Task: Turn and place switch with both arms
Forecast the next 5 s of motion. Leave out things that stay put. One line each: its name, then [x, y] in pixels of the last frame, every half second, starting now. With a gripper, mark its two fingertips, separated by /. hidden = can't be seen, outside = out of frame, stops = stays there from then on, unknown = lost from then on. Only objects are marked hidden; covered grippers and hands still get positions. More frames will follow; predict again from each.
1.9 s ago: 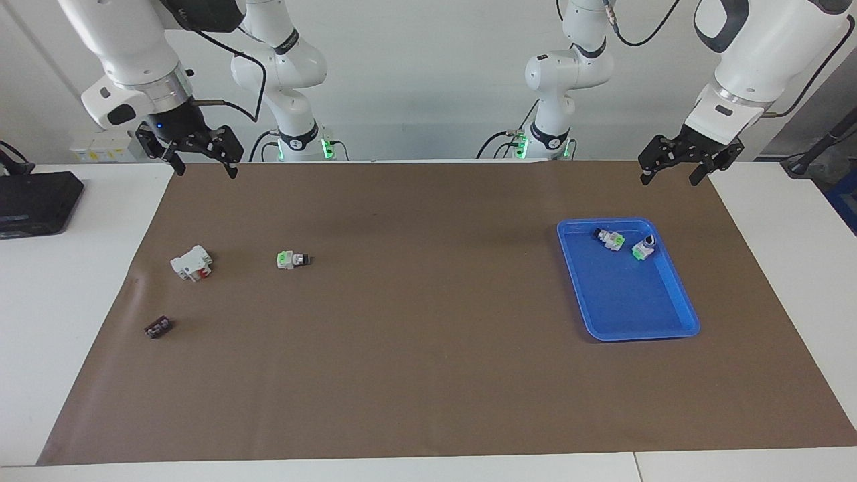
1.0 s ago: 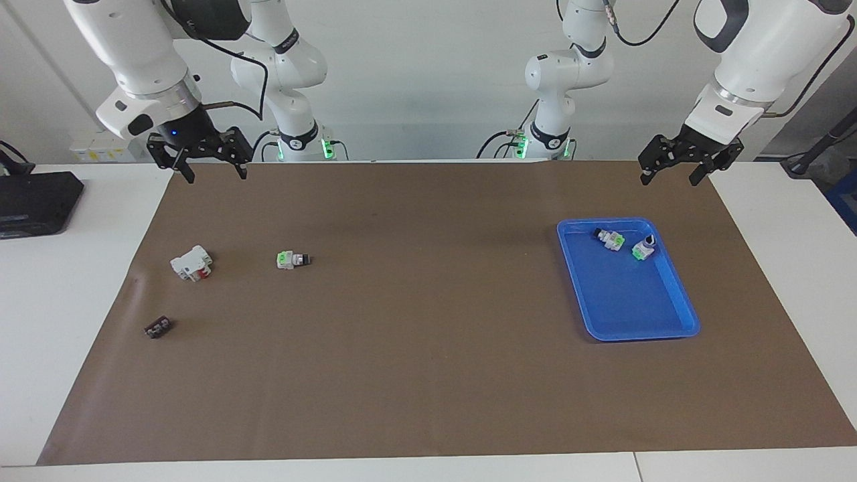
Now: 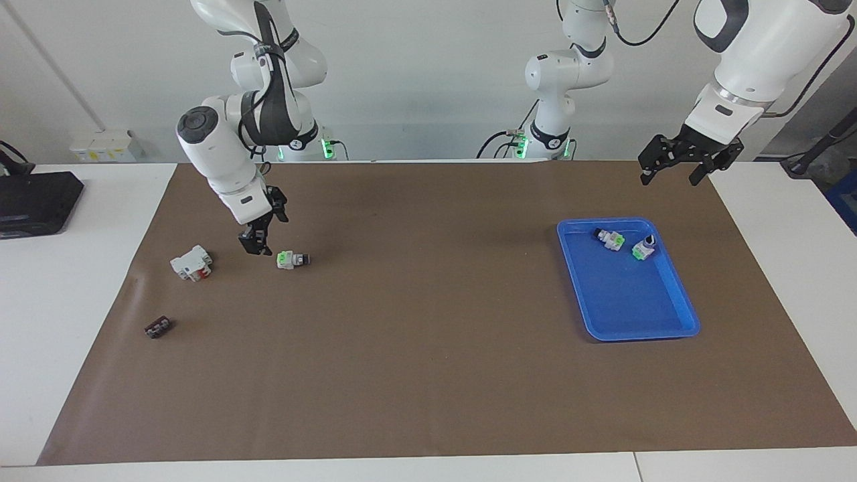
small white switch with black knob: [292, 260] [292, 260] [292, 260] [292, 260] [292, 261] [300, 258] [345, 242] [419, 203] [481, 165] stops
robot's left gripper: [647, 181]/[692, 181] [647, 181]/[692, 181] [647, 181]/[692, 181] [647, 181]/[692, 181] [646, 181]/[691, 181] [645, 180]/[690, 180] [641, 180]/[686, 180] [610, 180]/[643, 187] [560, 175]/[578, 187] [541, 166]/[553, 177] [511, 160]/[522, 168]
robot's right gripper: [269, 254]/[285, 223] [283, 275]/[295, 246] [284, 277]/[294, 249] [285, 277]/[295, 251] [286, 275]/[294, 255] [291, 271]/[295, 258] [335, 262]/[335, 251] [415, 221]/[416, 208] [482, 178]/[484, 167] stops

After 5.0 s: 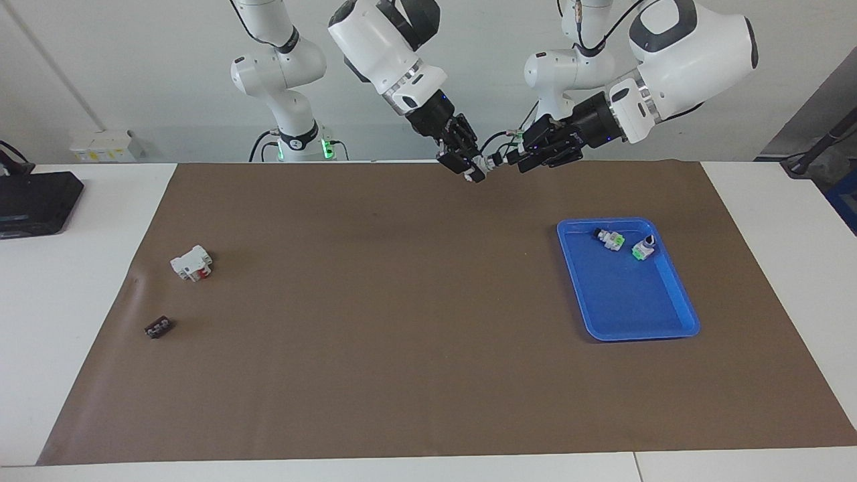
robot's left gripper: [510, 159]/[520, 167] [498, 156]/[508, 163] [495, 153]/[503, 158] [494, 152]/[499, 156] [495, 153]/[497, 155] [495, 154]/[498, 157] [498, 157]/[501, 160] stops

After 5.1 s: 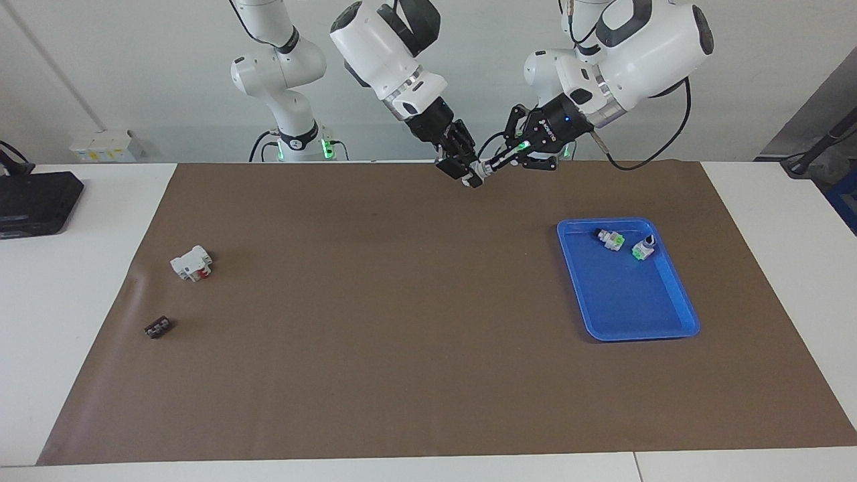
small white switch with black knob: [482, 169] [459, 163] [489, 178] [562, 217] [612, 234] [613, 259] [606, 266] stops
robot's left gripper: [496, 160]/[499, 164] [471, 154]/[474, 158] [486, 163]/[489, 167] [575, 200]/[579, 203] [622, 216]/[627, 217] [621, 246]/[625, 247] [619, 247]/[636, 251] [628, 217]/[672, 223] [588, 189]/[637, 190] [612, 196]/[659, 194] [631, 198]/[678, 198]
robot's right gripper: [480, 186]/[483, 174] [468, 193]/[476, 170] [471, 189]/[481, 162] [474, 186]/[484, 160] [424, 219]/[443, 190] [316, 262]/[352, 232] [246, 265]/[297, 250] [200, 220]/[254, 217] [152, 182]/[204, 184] stops

